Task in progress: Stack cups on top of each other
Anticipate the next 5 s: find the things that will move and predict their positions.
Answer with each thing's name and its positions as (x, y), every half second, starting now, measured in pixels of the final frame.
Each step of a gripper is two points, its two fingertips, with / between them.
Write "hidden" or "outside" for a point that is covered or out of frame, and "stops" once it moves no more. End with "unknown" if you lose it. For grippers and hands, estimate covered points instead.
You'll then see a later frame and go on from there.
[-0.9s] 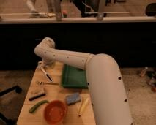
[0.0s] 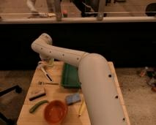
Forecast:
robot's right gripper: (48, 63)/(48, 62) (48, 62)/(48, 61) (48, 61)/(48, 60) (46, 59)/(46, 59) (46, 60)/(46, 59) (48, 60)/(48, 60) (49, 61)/(49, 60) (50, 62)/(49, 61) (50, 65)/(50, 59) (50, 68)/(49, 56) (50, 68)/(49, 56)

